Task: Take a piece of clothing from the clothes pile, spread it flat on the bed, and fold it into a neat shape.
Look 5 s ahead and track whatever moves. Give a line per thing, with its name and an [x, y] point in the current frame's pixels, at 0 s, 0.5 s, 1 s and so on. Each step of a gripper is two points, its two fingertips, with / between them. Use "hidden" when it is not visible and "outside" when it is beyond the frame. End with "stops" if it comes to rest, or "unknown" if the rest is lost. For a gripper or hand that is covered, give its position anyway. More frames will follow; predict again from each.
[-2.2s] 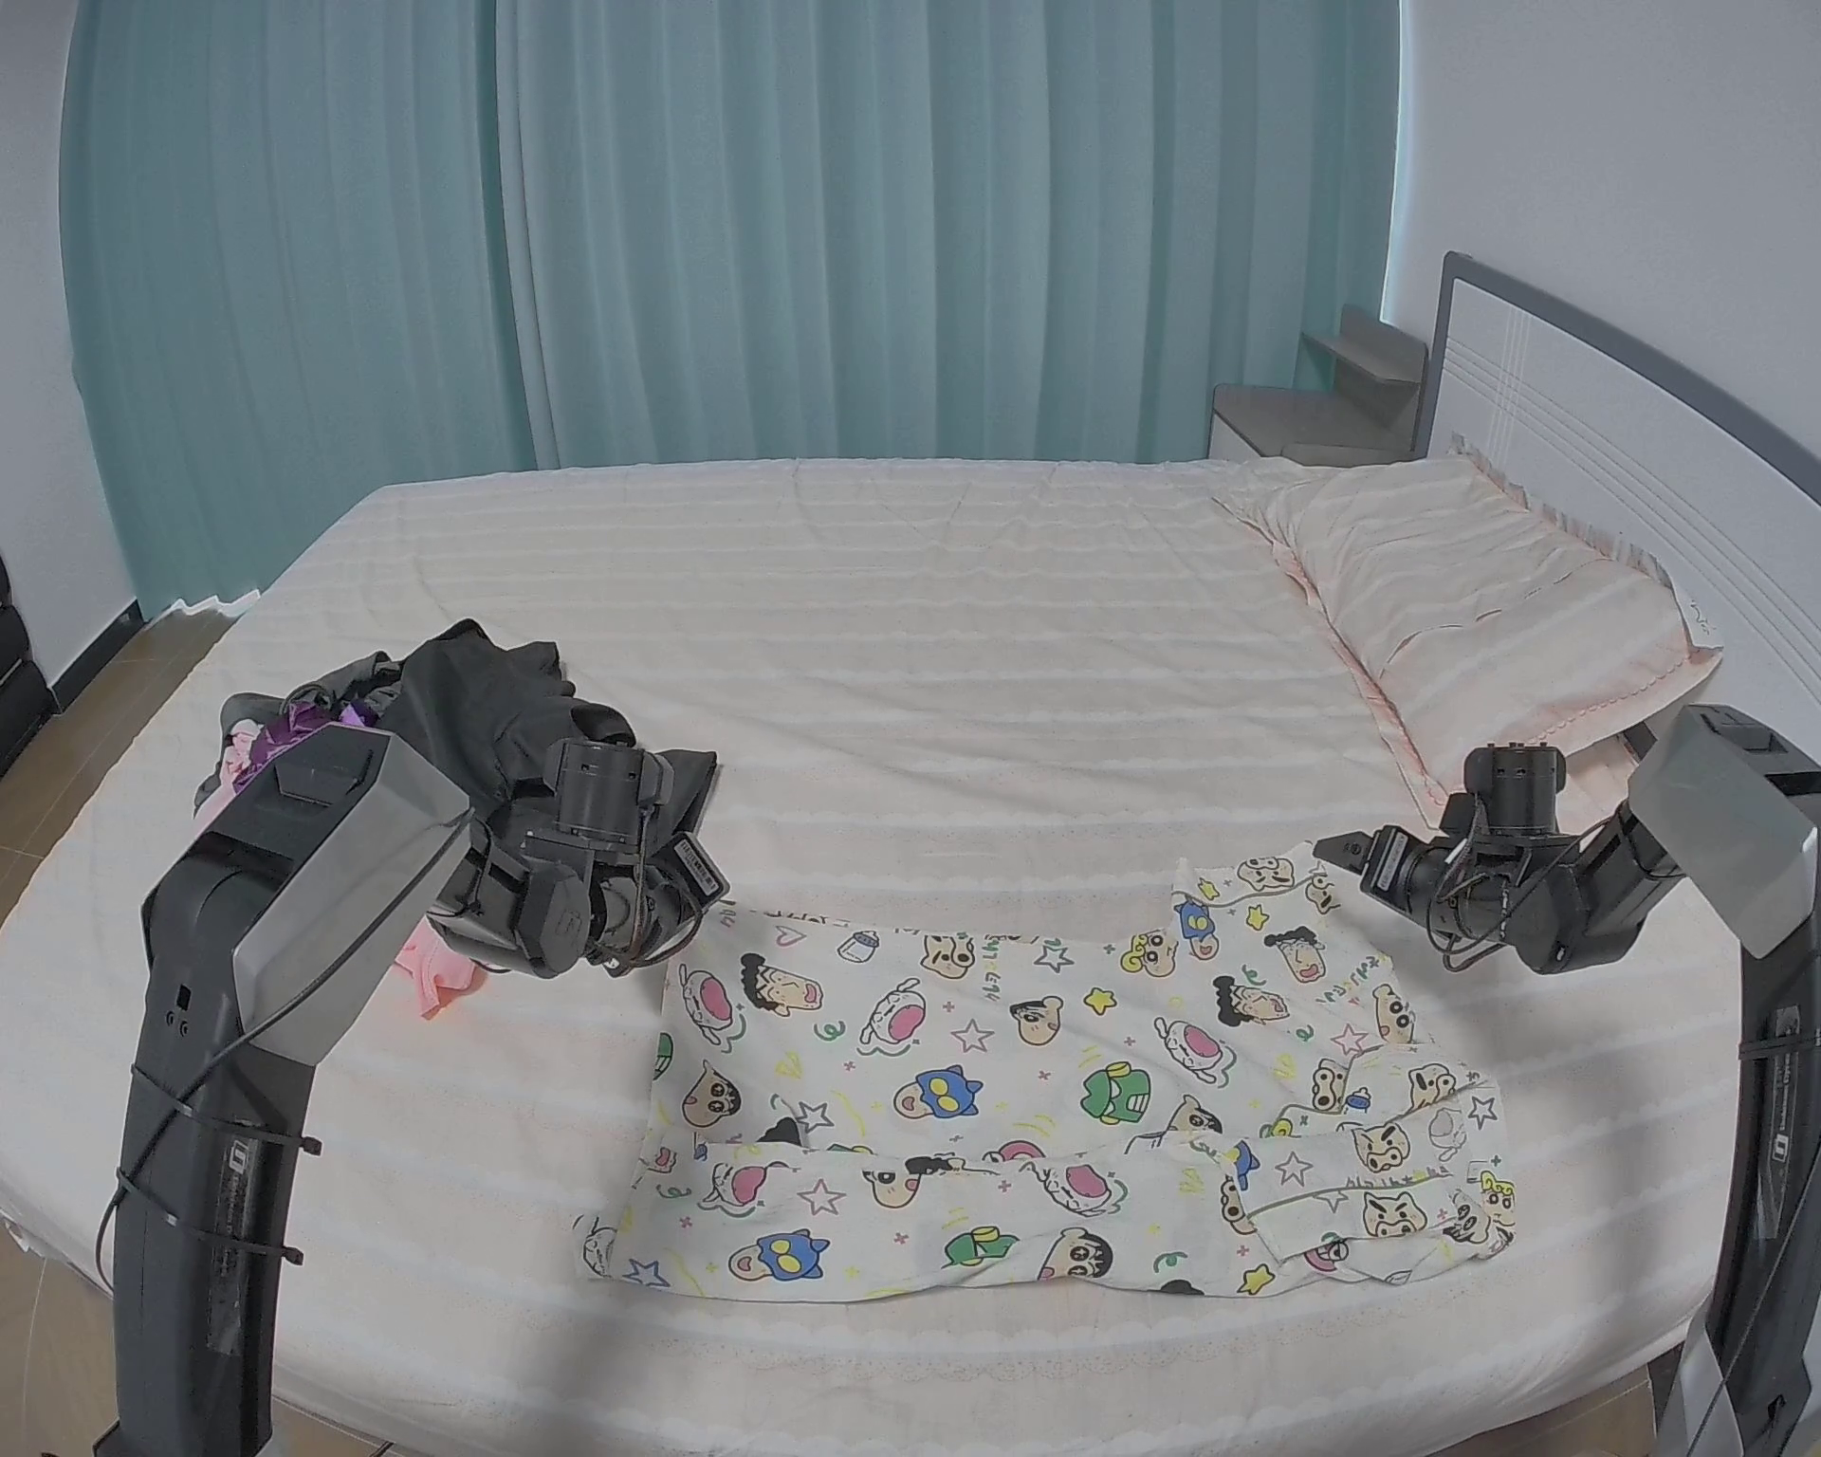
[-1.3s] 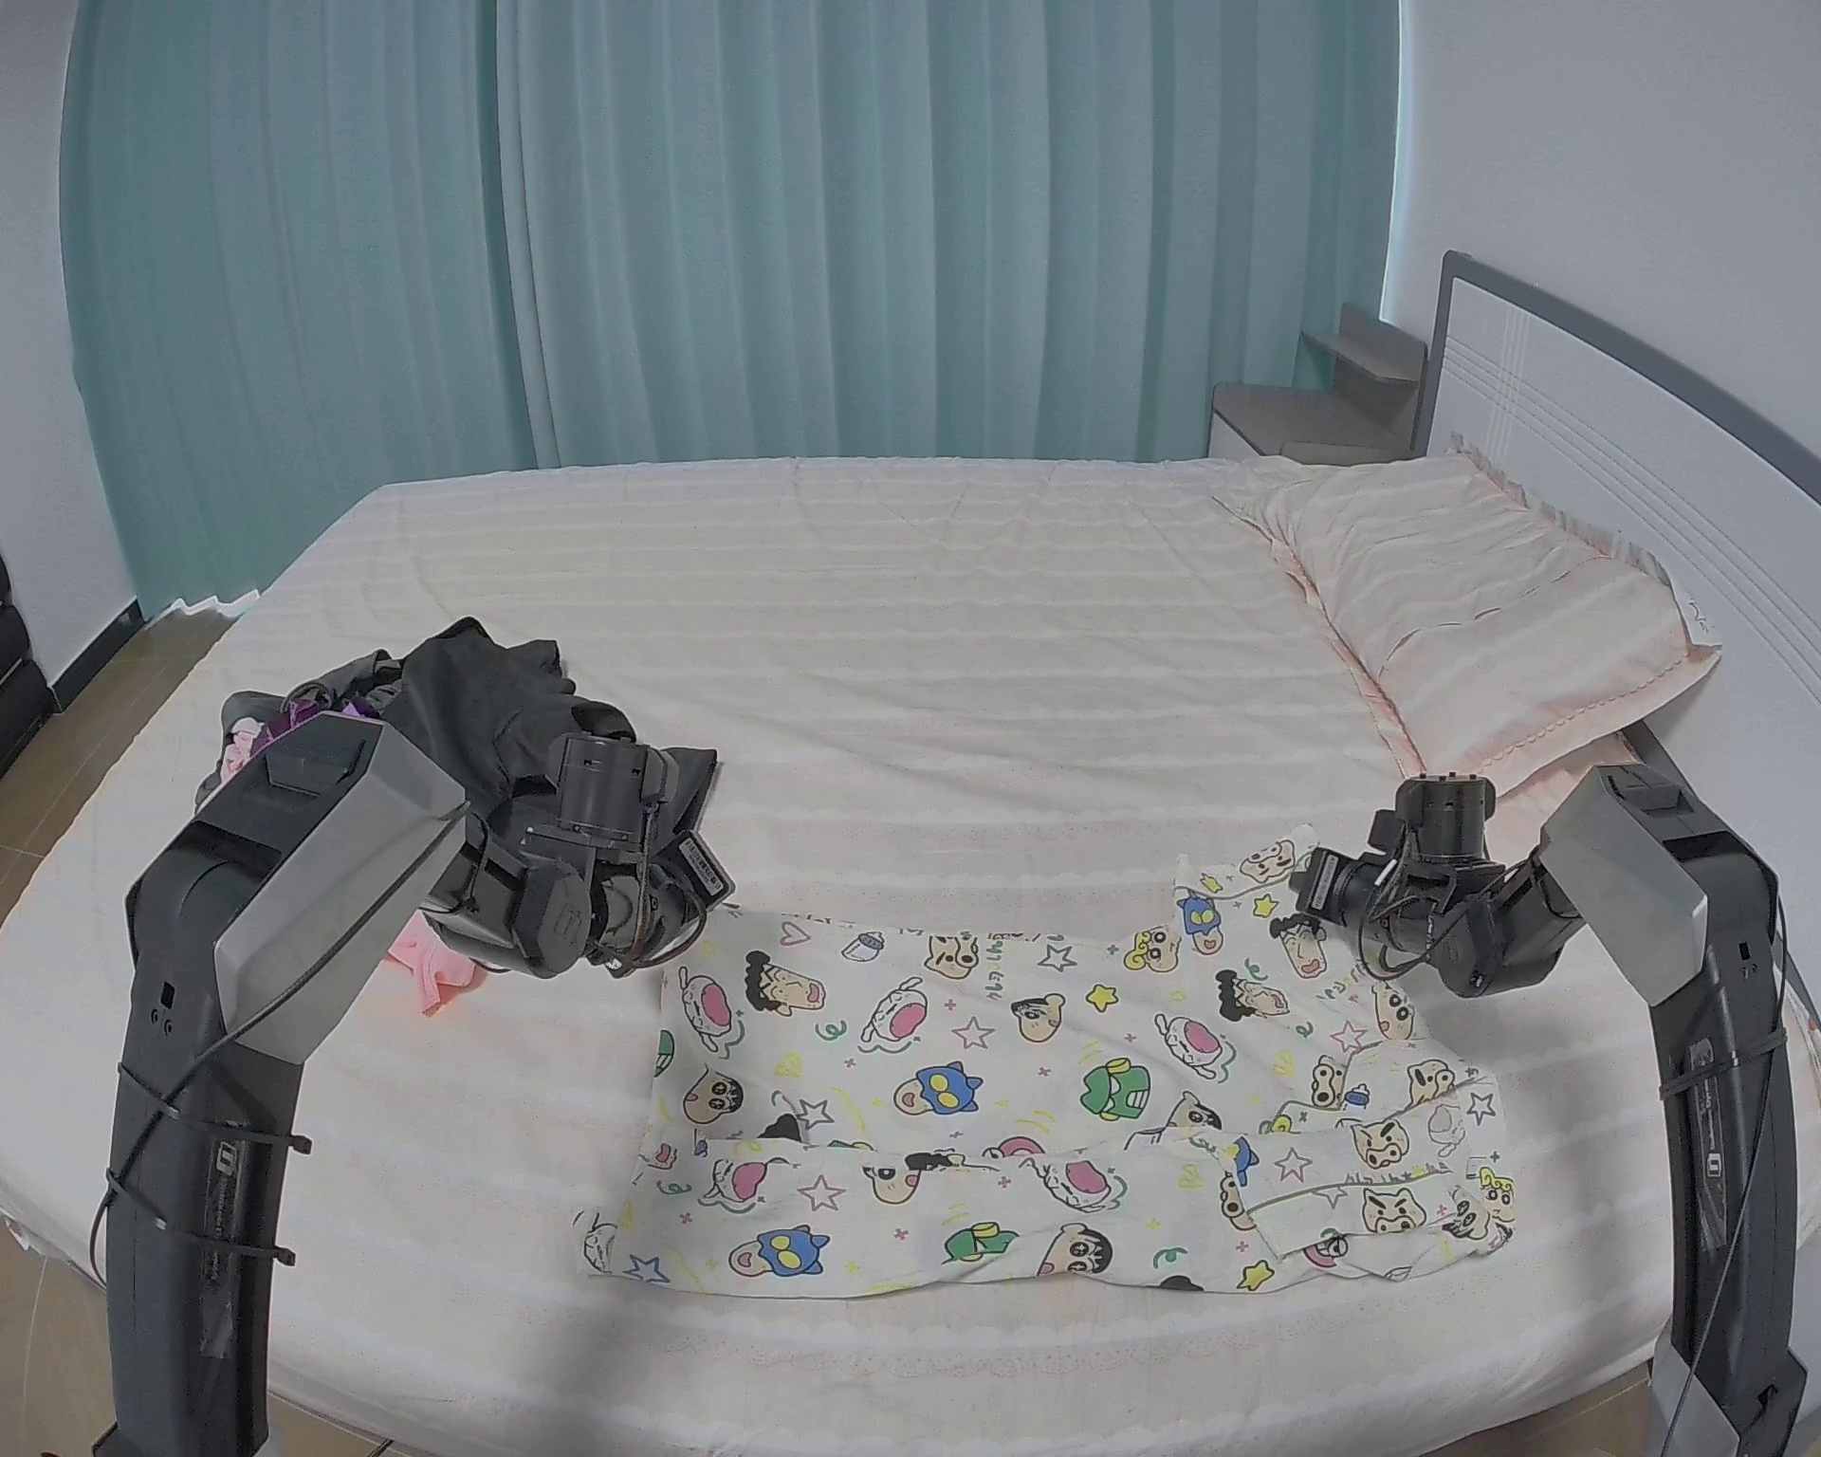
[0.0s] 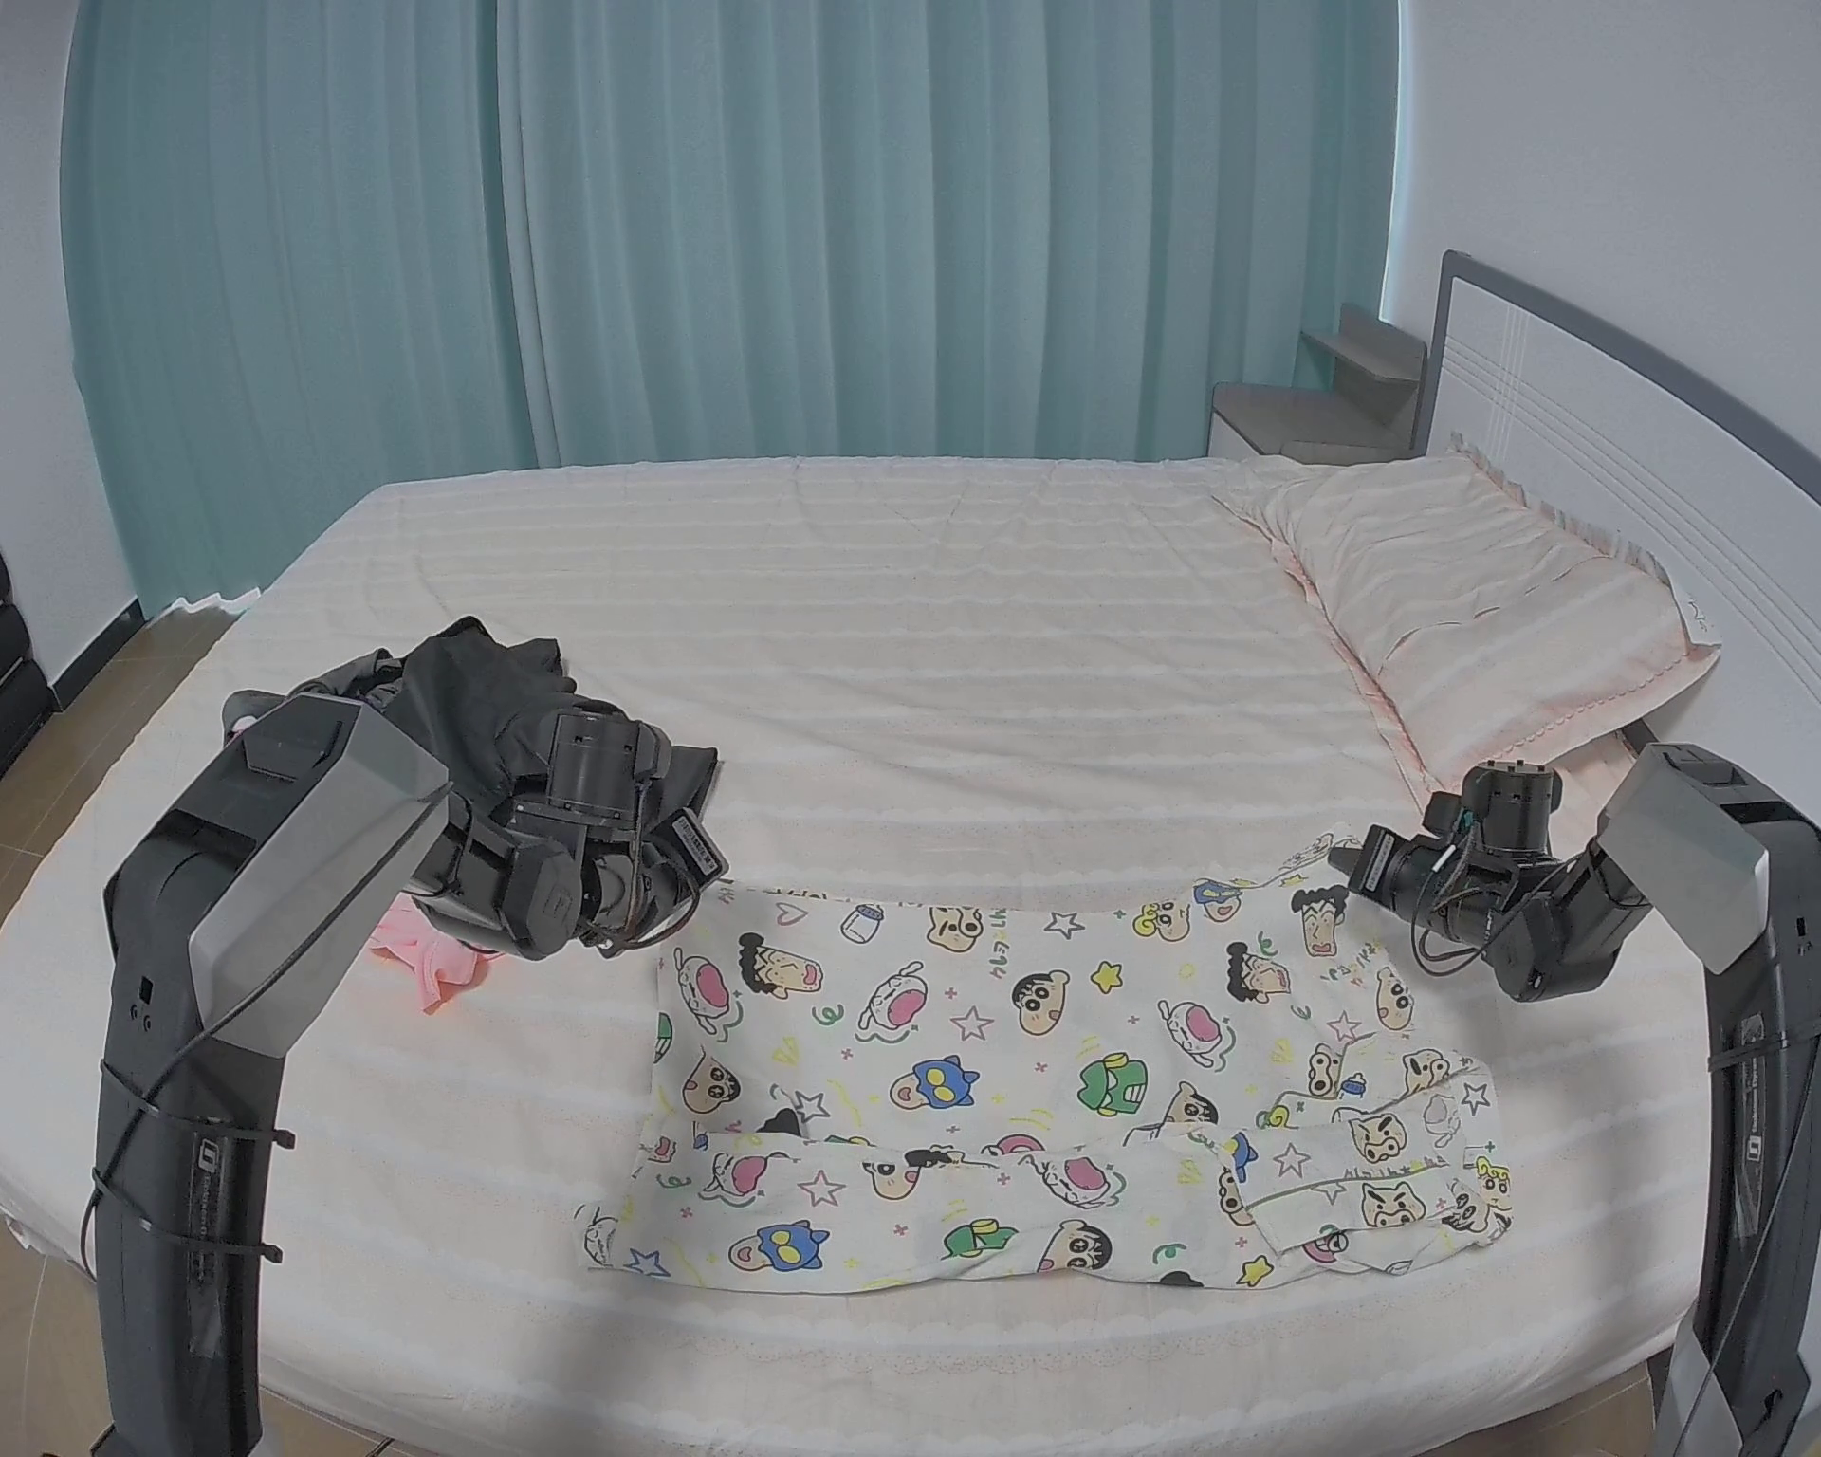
white cartoon-print garment: [1053, 1084] [1058, 1106] [1060, 1128] [1059, 1152] stops
robot's left gripper: [686, 883]/[691, 880] [683, 931]/[688, 928] [674, 1027]/[679, 1024] [682, 1104]/[687, 1103] [642, 1139]/[715, 1114] [576, 1146]/[684, 1083] [563, 1162]/[636, 1058] [580, 1157]/[631, 1034] [577, 1171]/[626, 1050] stops
robot's right gripper: [1336, 855]/[1340, 857] [1368, 867]/[1371, 869] [1401, 964]/[1405, 964] [1402, 1062]/[1406, 1061] [1404, 1089]/[1420, 1088] [1415, 1060]/[1483, 1080] [1417, 1058]/[1490, 1093] [1376, 1063]/[1449, 1109] [1405, 1090]/[1410, 1092] [1448, 1083]/[1452, 1085] [1433, 1073]/[1498, 1096]

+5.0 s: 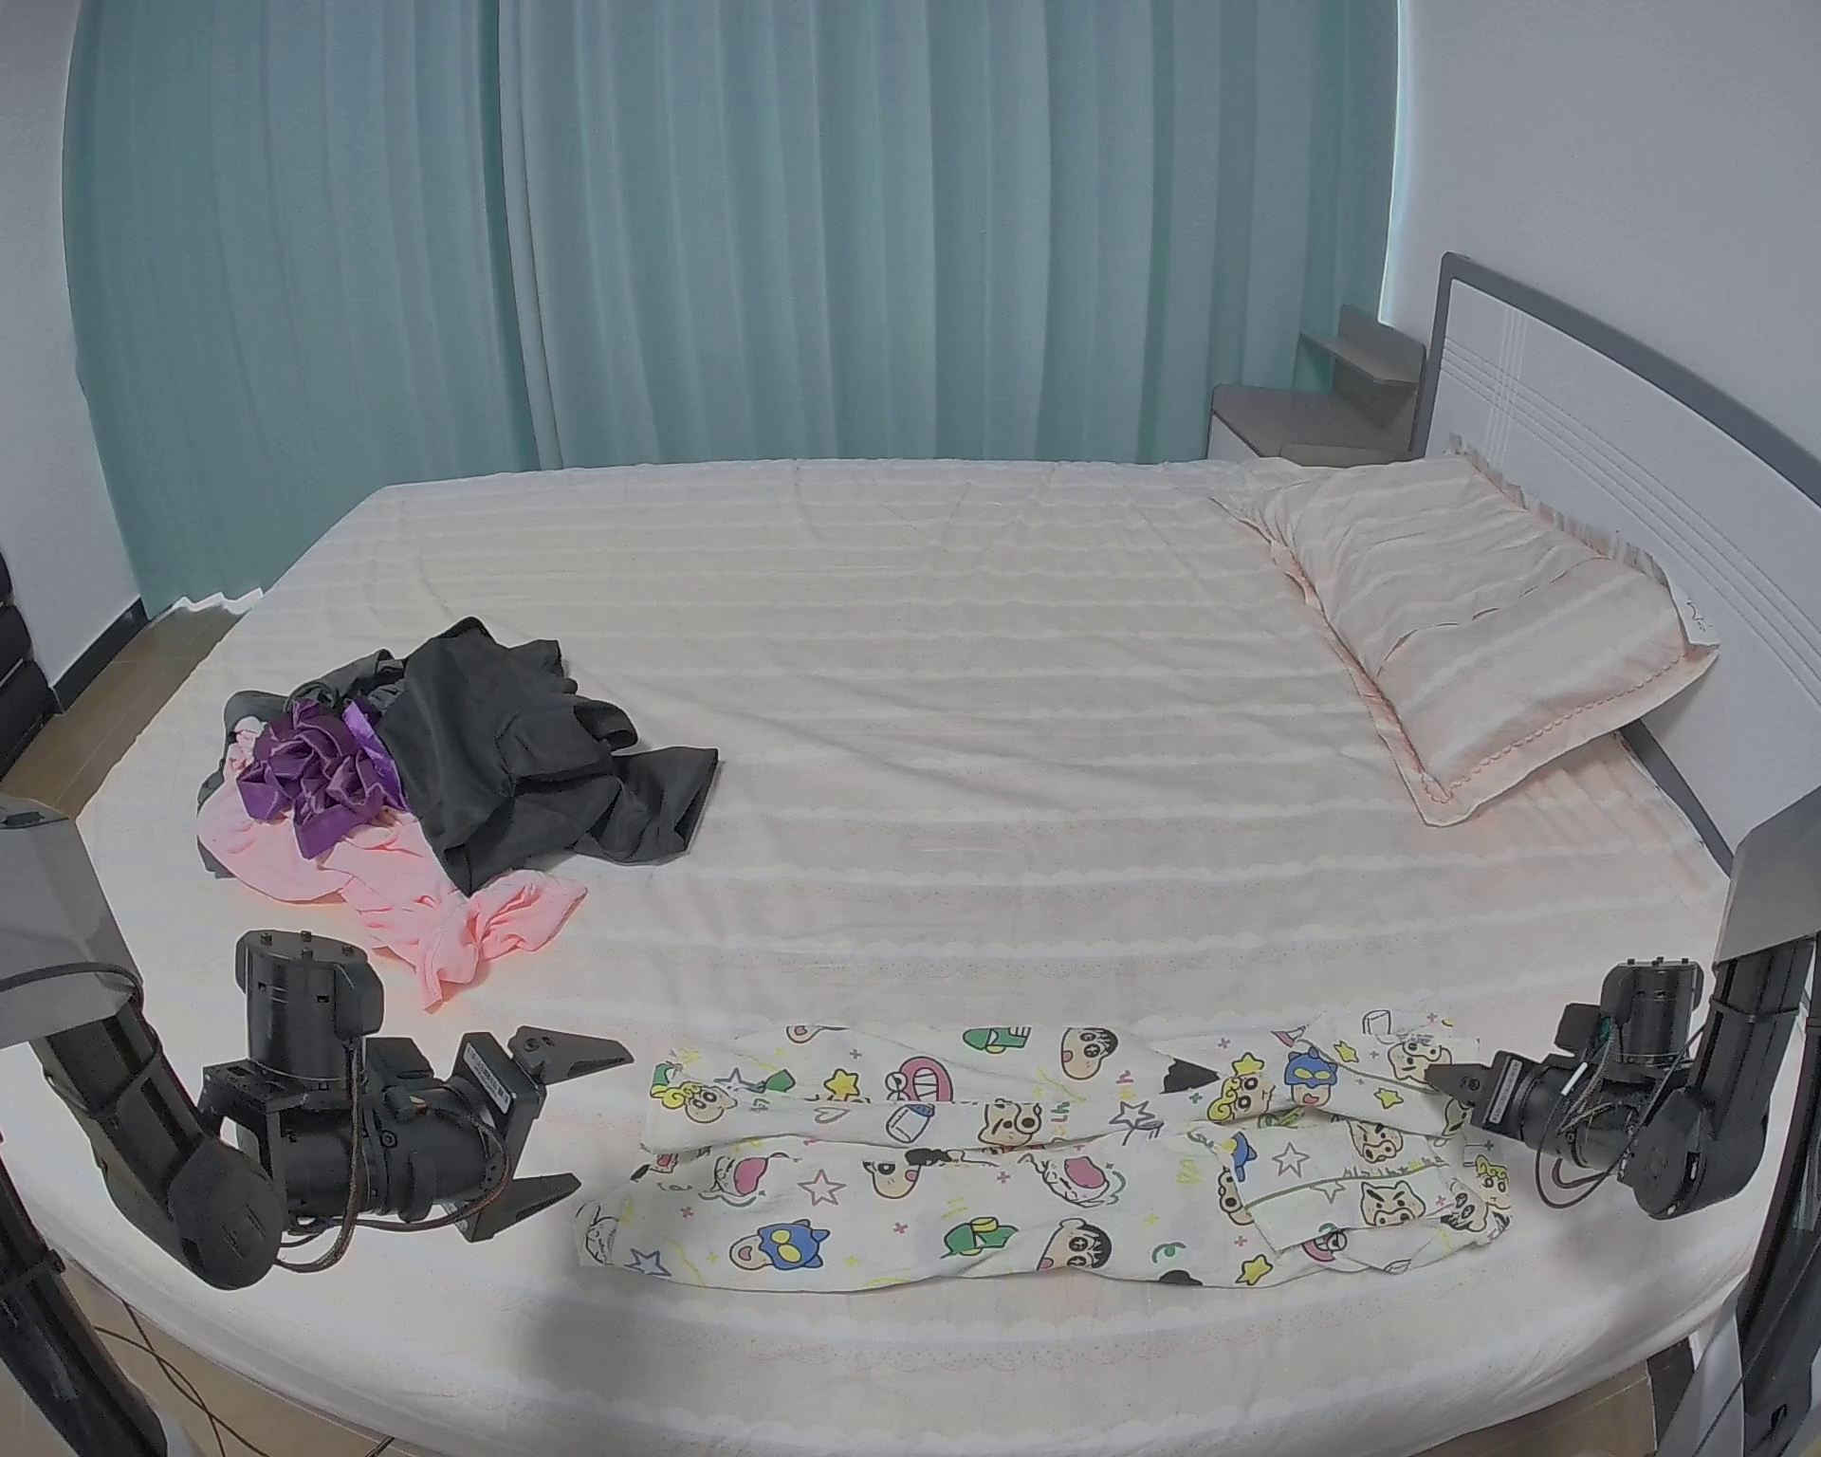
white cartoon-print garment: [1061, 1155] [1061, 1155] [1061, 1155] [1064, 1153] [1069, 1147] [1066, 1150] [1064, 1152] [1064, 1152] [1064, 1152] [1058, 1131] [1056, 1109]
robot's right gripper: [1433, 1073]/[1498, 1096] [1441, 1014]/[1519, 1045] [1447, 1052]/[1453, 1054] [1465, 1019]/[1469, 1020] [1462, 956]/[1467, 958] [1423, 965]/[1458, 977] [1378, 947]/[1464, 983] [1330, 995]/[1413, 1042] [1354, 987]/[1434, 1038] [1374, 978]/[1440, 1056] [1355, 1008]/[1422, 1085]

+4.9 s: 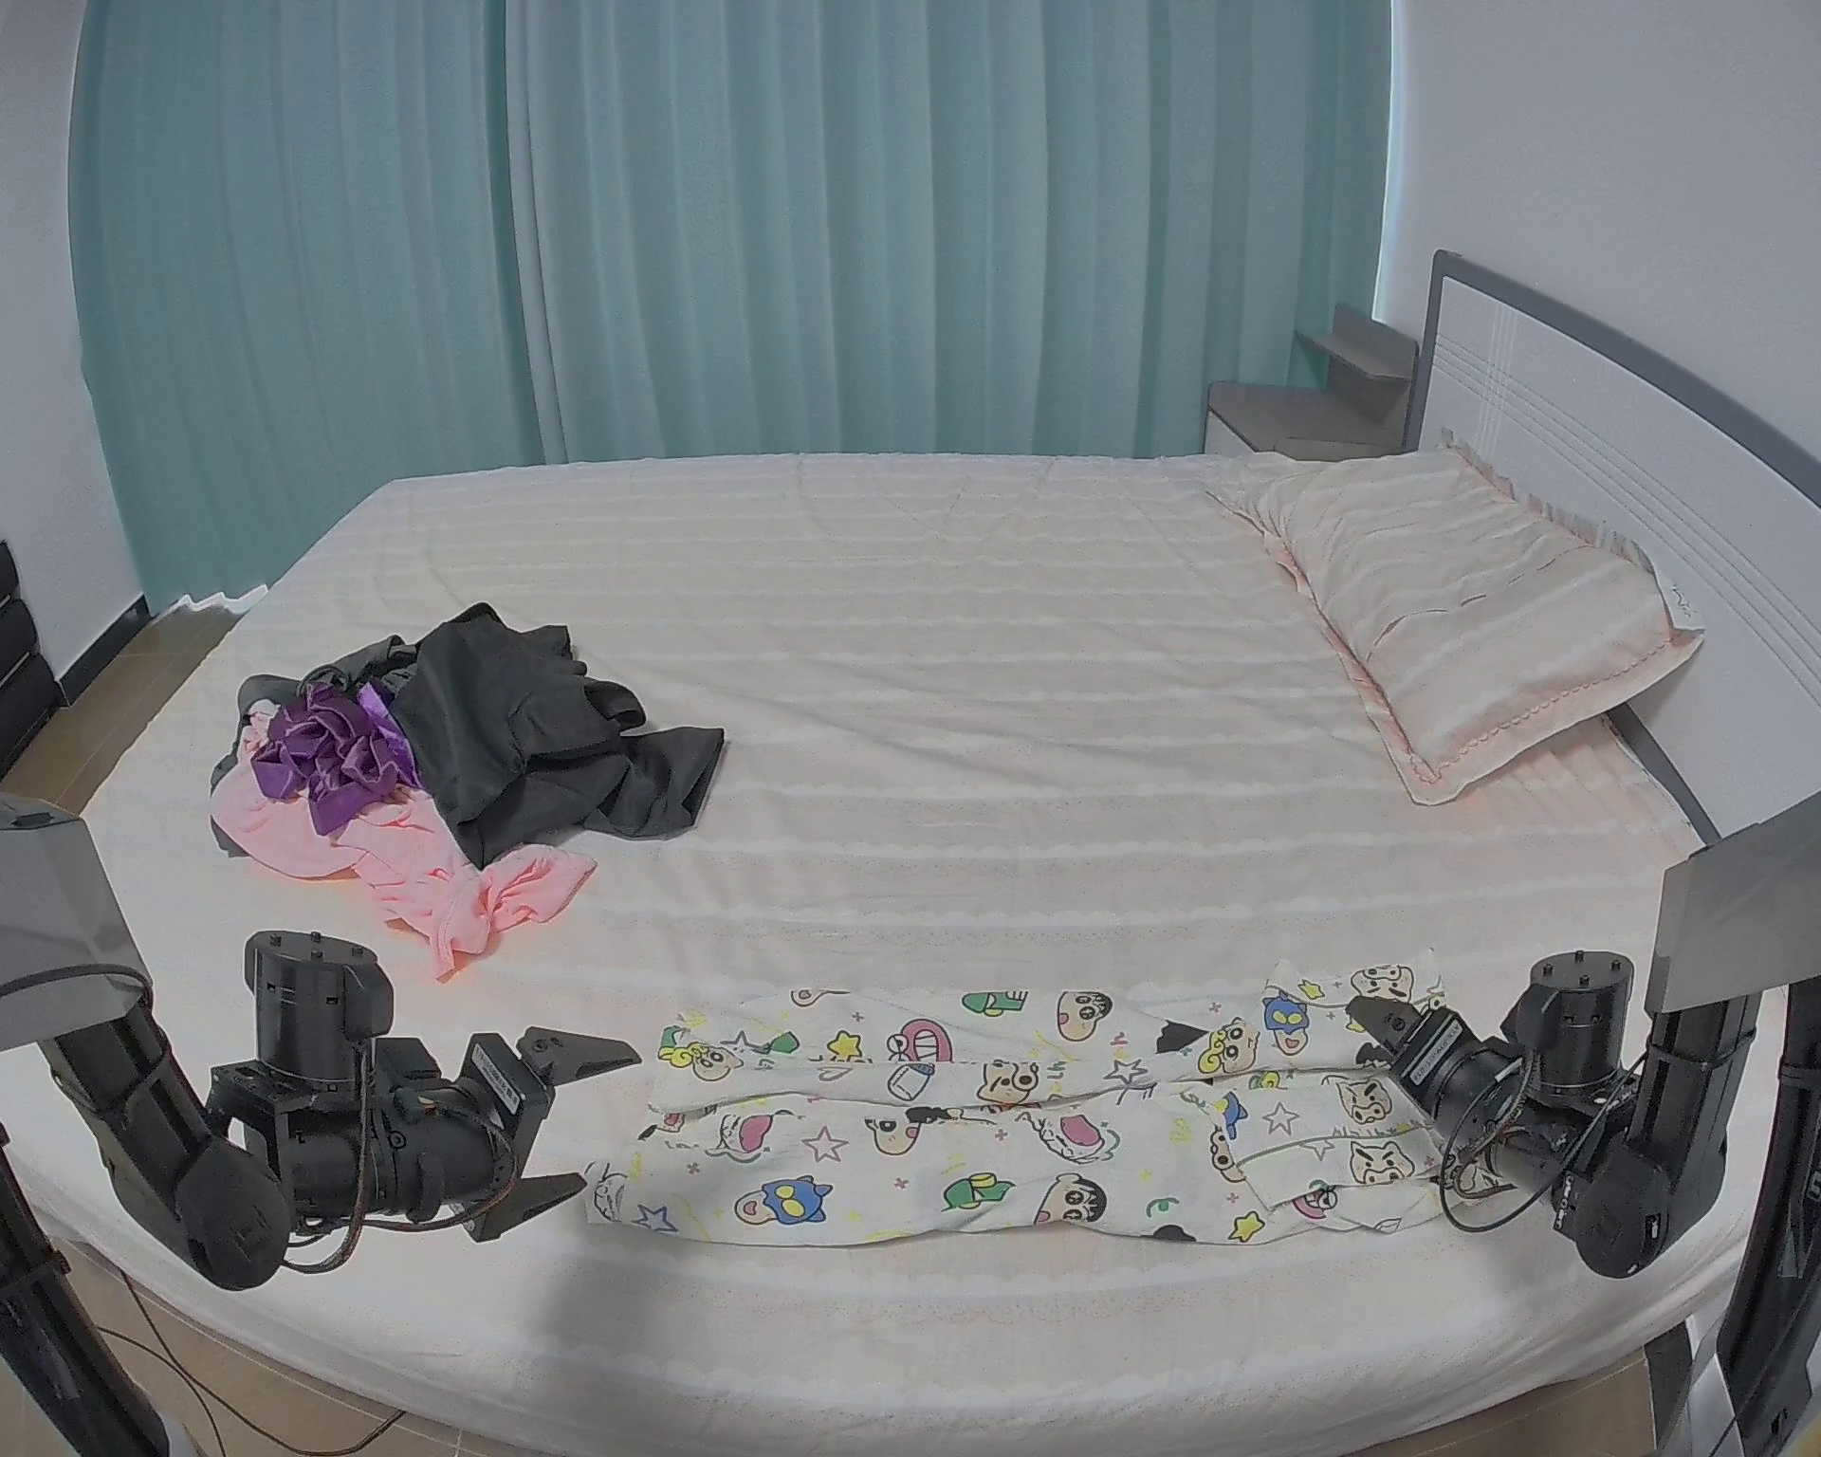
white cartoon-print garment: [1053, 1110] [1070, 1104] [1148, 1110] [1164, 1148] stops
robot's left gripper: [583, 1176]/[634, 1057] [581, 1176]/[631, 1057] [606, 1150]/[660, 1028] [718, 1100]/[801, 1003] [767, 1108]/[884, 1089] [799, 1113]/[918, 1105] [826, 1128]/[832, 1127] [790, 1171]/[796, 1171] [797, 1136]/[808, 1135] [758, 1070]/[865, 1027] [793, 1076]/[898, 1036]

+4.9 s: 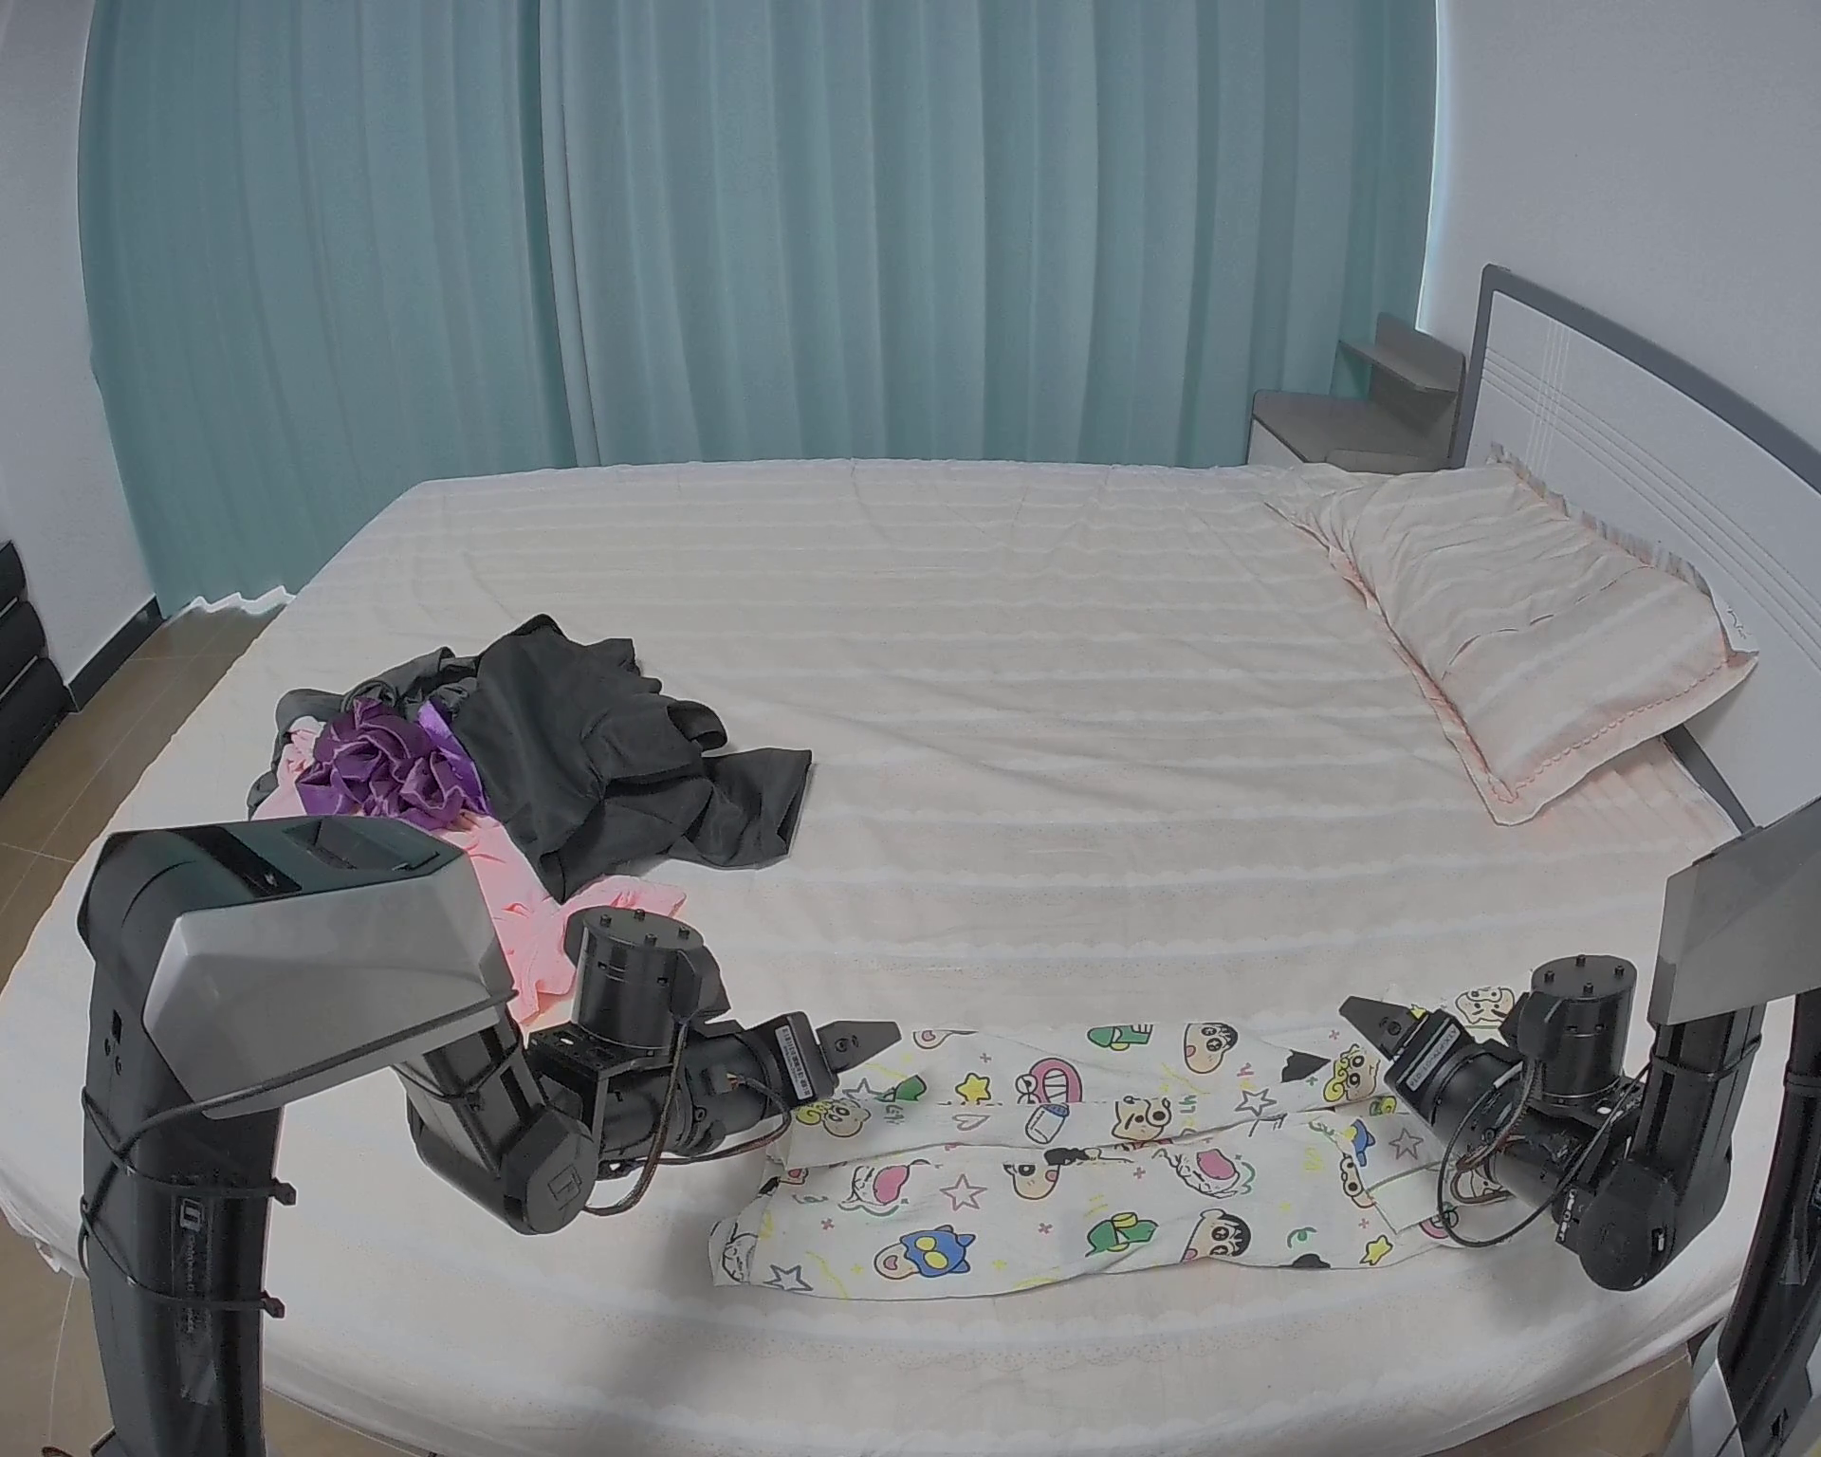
robot's left gripper: [785, 1072]/[891, 1032] [808, 1080]/[913, 1046] [812, 1092]/[908, 1072] [843, 1064]/[848, 1063] [850, 998]/[855, 996] [847, 980]/[852, 979] [845, 982]/[850, 981] [838, 982]/[843, 980] stops
robot's right gripper: [1350, 1007]/[1419, 1083] [1348, 1010]/[1418, 1085] [1344, 1014]/[1414, 1089] [1344, 1014]/[1414, 1089] [1397, 1012]/[1462, 1092] [1454, 1021]/[1508, 1107] [1452, 1005]/[1501, 1081] [1489, 1039]/[1492, 1043] [1477, 1030]/[1517, 1094] [1463, 992]/[1509, 1088] [1438, 997]/[1478, 1097]

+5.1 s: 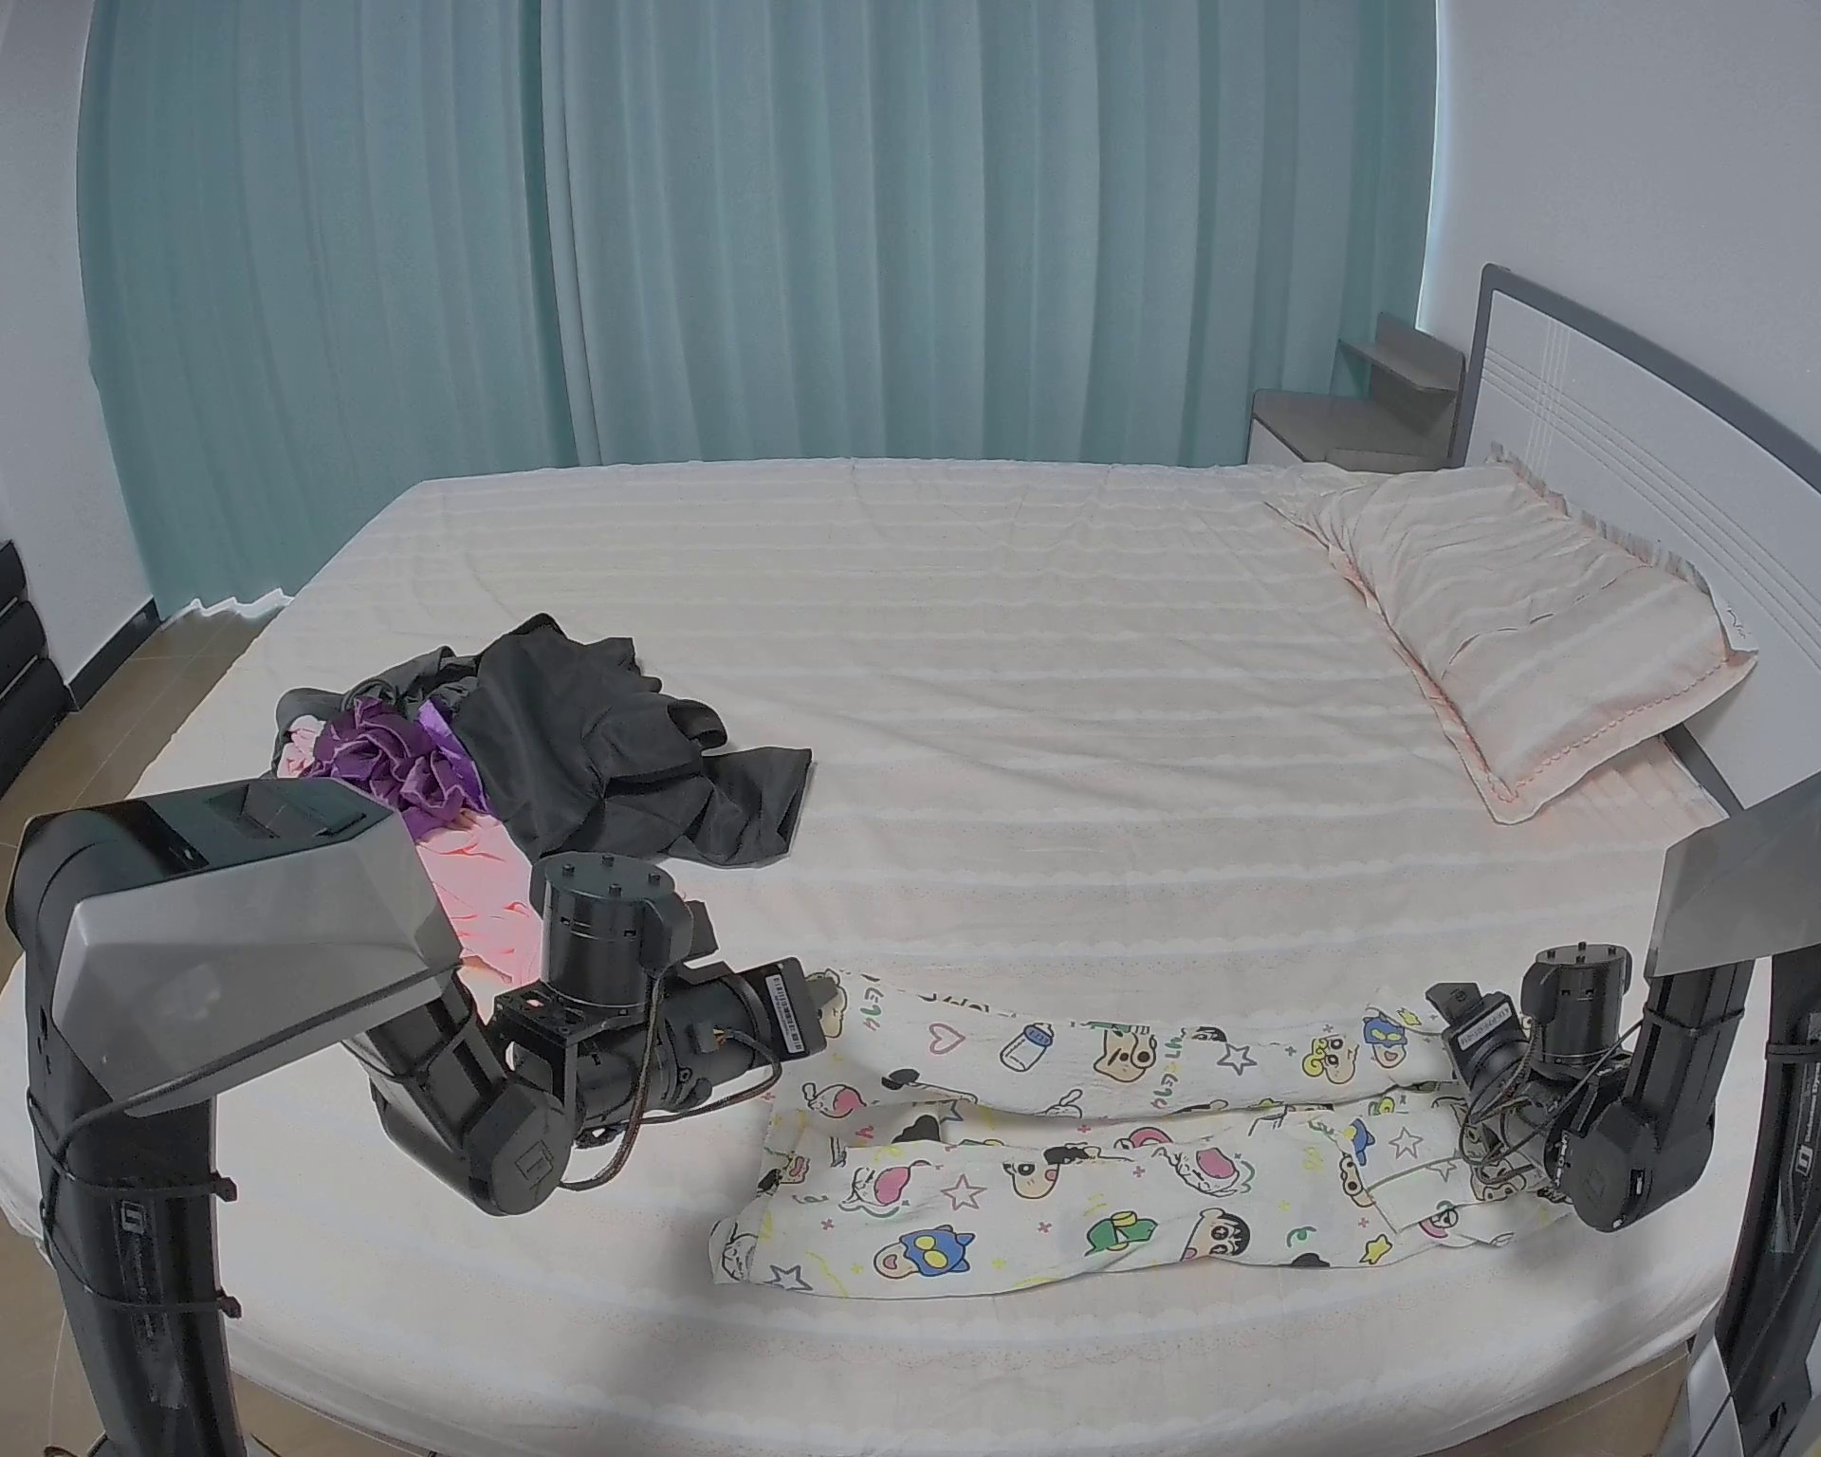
white cartoon-print garment: [1155, 1138] [1155, 1138] [1155, 1138] [1154, 1131] [1149, 1110] [1150, 1092] [1154, 1076] [1152, 1065] [1152, 1072] [1154, 1081] [1156, 1096]
robot's left gripper: [824, 986]/[829, 985] [822, 989]/[827, 988] [822, 987]/[827, 986] [821, 983]/[826, 982] [816, 936]/[821, 935] [777, 895]/[782, 894] [786, 868]/[791, 866] [789, 841]/[794, 838] [786, 848]/[791, 846] [792, 861]/[796, 858] [783, 912]/[788, 910]
robot's right gripper: [1436, 996]/[1475, 1095] [1433, 975]/[1471, 1075] [1435, 968]/[1471, 1067] [1459, 1034]/[1462, 1042] [1471, 1006]/[1473, 1010] [1474, 934]/[1476, 939] [1487, 885]/[1489, 889] [1497, 880]/[1499, 884] [1501, 905]/[1503, 909] [1486, 888]/[1488, 892] [1484, 921]/[1486, 924]

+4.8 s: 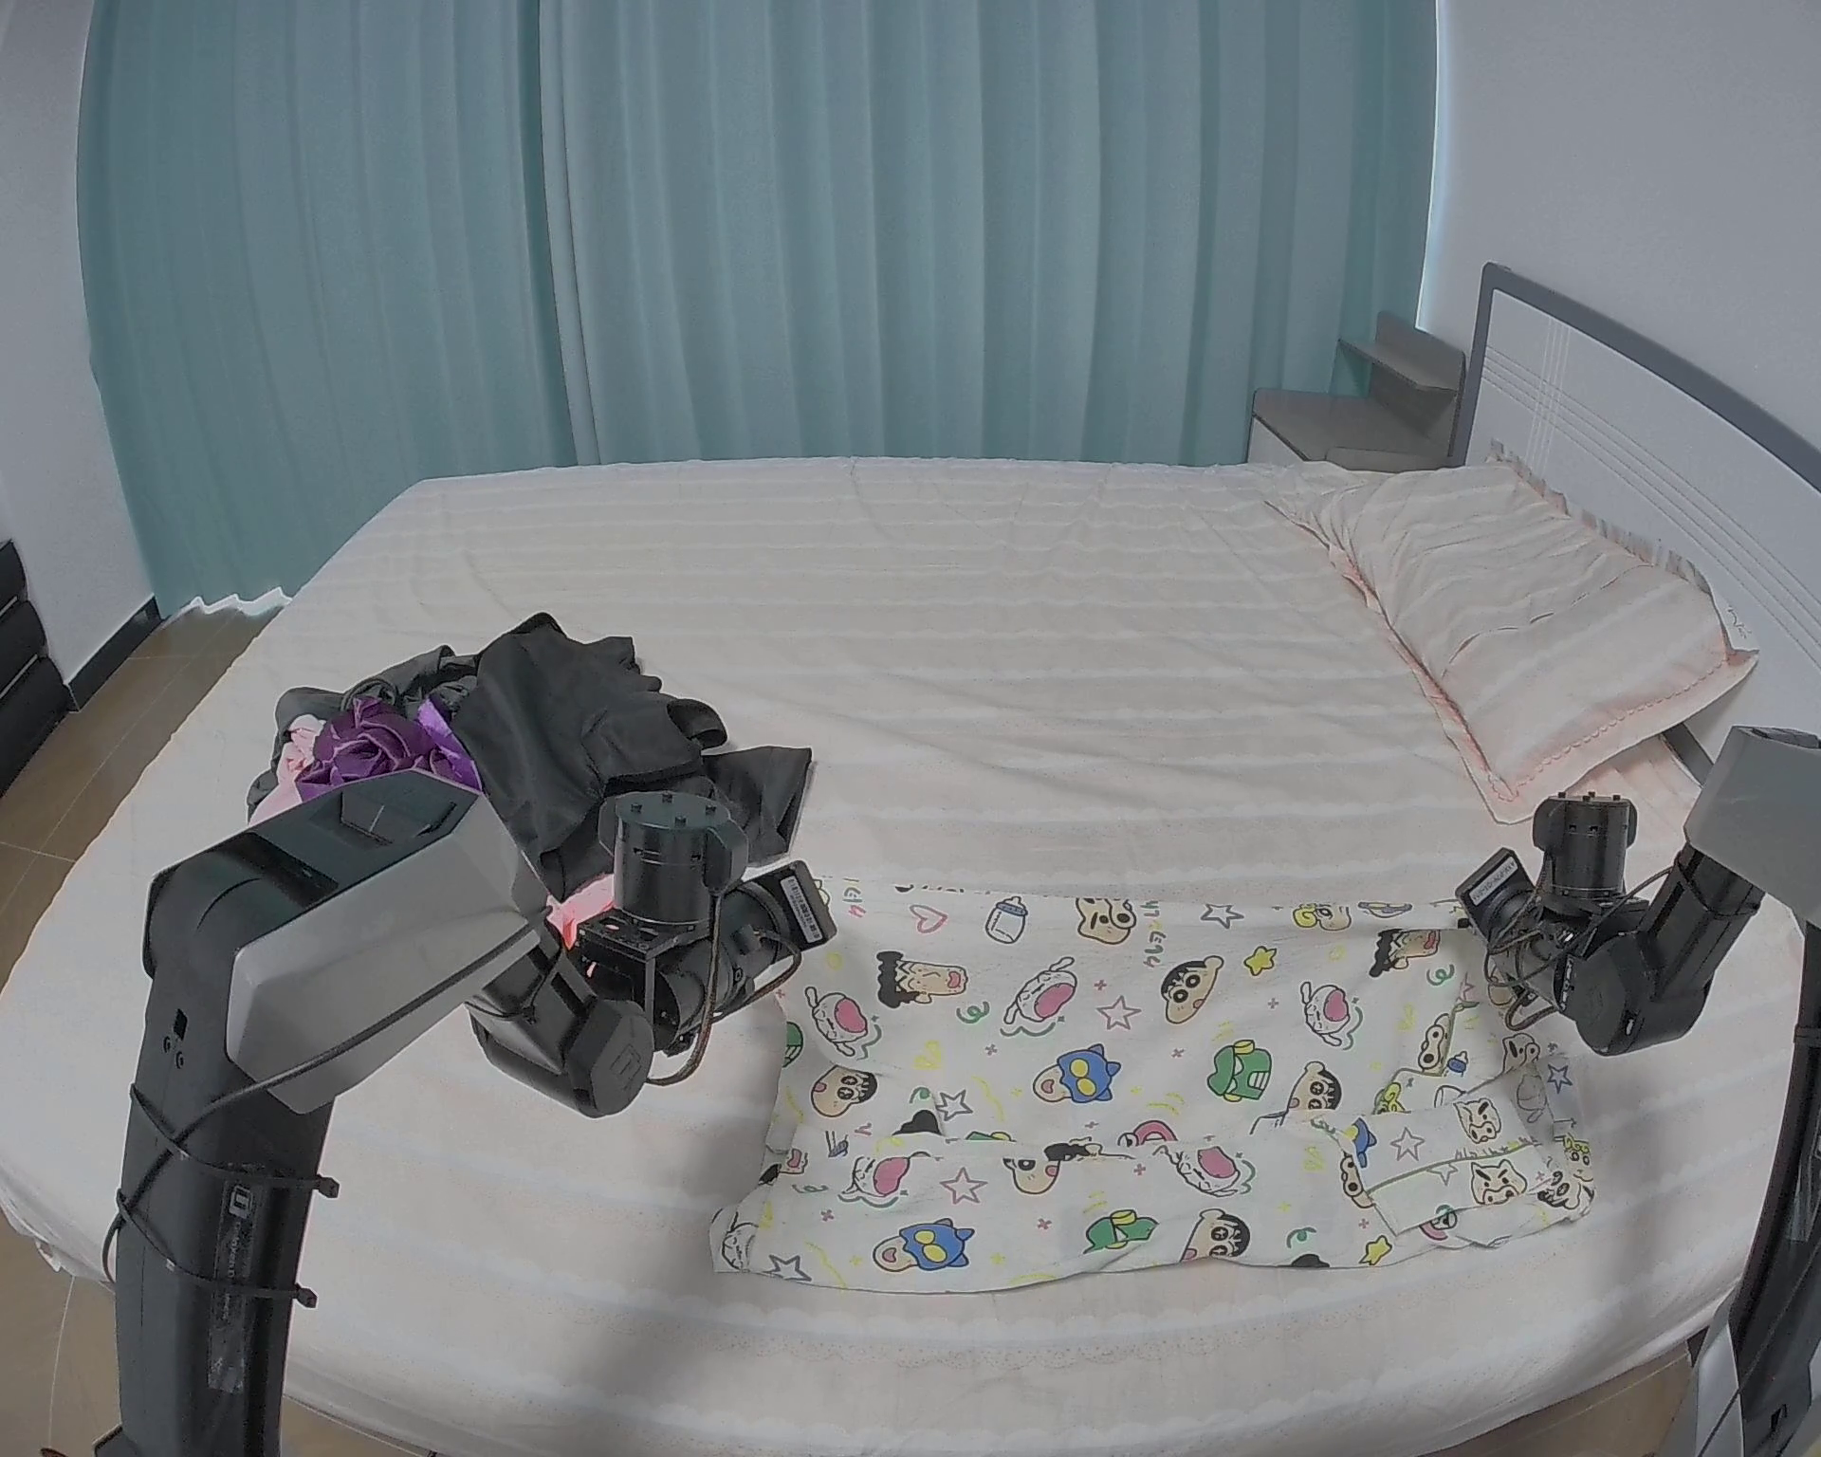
white cartoon-print garment: [1155, 1087] [1158, 1110] [1153, 1093] [1152, 1074] [1159, 1104] [1159, 1140] stops
robot's left gripper: [787, 885]/[792, 884] [782, 926]/[787, 924] [782, 901]/[787, 899] [794, 843]/[799, 840] [792, 914]/[797, 912] [771, 1014]/[776, 1012] [761, 1091]/[795, 1085] [646, 1096]/[762, 1056] [614, 1109]/[702, 1025] [609, 1121]/[697, 1036] [632, 1136]/[729, 1065]
robot's right gripper: [1483, 905]/[1485, 909] [1485, 947]/[1488, 951] [1493, 942]/[1495, 946] [1501, 893]/[1504, 896] [1510, 945]/[1512, 949] [1505, 1030]/[1507, 1033] [1477, 1035]/[1530, 1102] [1514, 996]/[1571, 1084] [1485, 1035]/[1526, 1110] [1526, 1076]/[1528, 1080] [1514, 1027]/[1568, 1114]

